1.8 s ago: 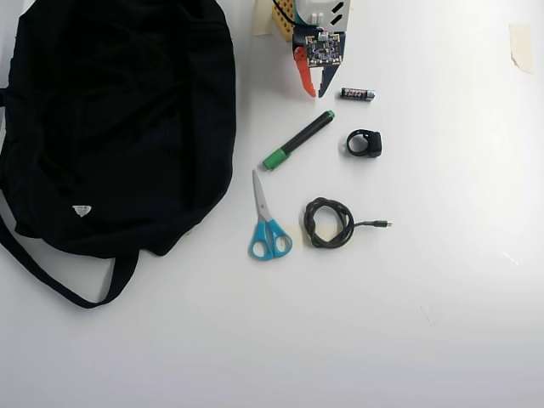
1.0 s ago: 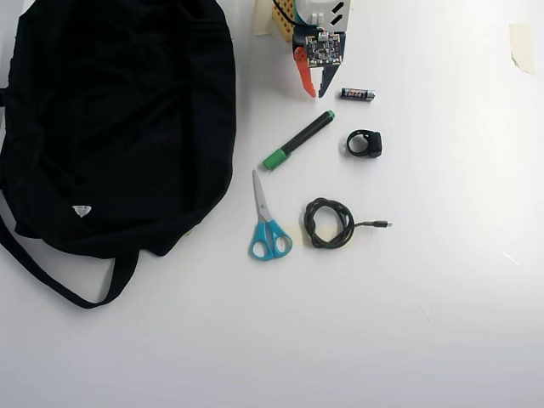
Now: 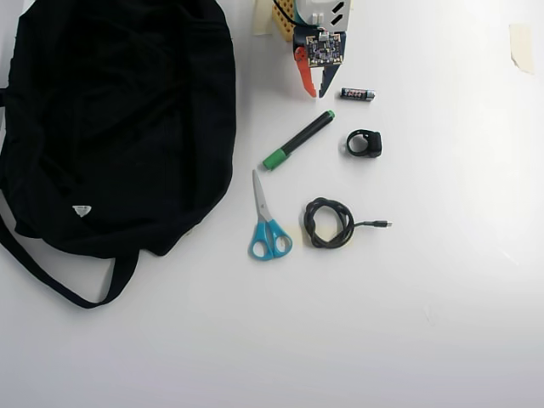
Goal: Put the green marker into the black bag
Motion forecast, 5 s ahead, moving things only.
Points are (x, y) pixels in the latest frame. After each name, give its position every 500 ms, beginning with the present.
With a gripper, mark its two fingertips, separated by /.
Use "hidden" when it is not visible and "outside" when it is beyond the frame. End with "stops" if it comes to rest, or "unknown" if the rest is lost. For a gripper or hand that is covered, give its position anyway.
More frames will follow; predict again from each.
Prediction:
gripper: (323, 96)/(323, 96) (332, 110)/(331, 110) (352, 123)/(352, 123) (372, 161)/(372, 161) (386, 198)/(386, 198) (347, 212)/(347, 212) (334, 194)/(334, 194) (311, 147)/(311, 147) (310, 126)/(310, 126) (311, 125)/(296, 127) (324, 132)/(301, 136)

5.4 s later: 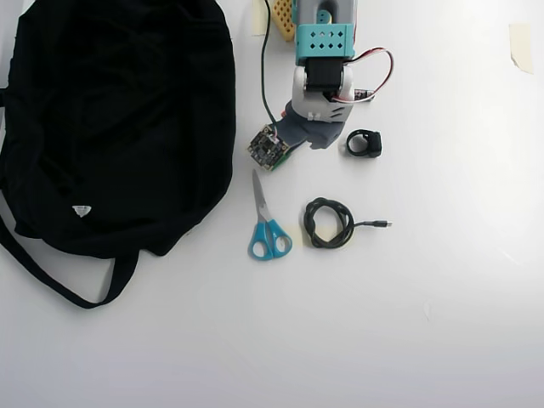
green-capped black marker: (298, 140) (298, 140) (298, 140) (299, 141) (300, 141) (303, 139) (307, 138) (249, 117) (176, 92) (124, 81) (129, 94)
gripper: (323, 144)/(302, 148) (318, 148)/(297, 151) (318, 151)/(298, 154) (317, 146)/(306, 147) (317, 145)/(312, 145) (318, 144)/(313, 144) (321, 145)/(316, 146) (300, 134)/(294, 136) (214, 117)/(208, 116) (157, 120)/(140, 111) (311, 118)/(309, 119)

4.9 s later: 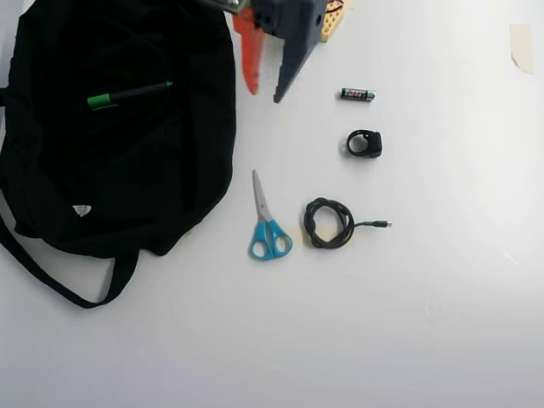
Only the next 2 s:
gripper: (265, 116)/(242, 115) (333, 90)/(333, 90) (328, 92)/(328, 92) (324, 96)/(324, 96) (324, 96)/(324, 96)

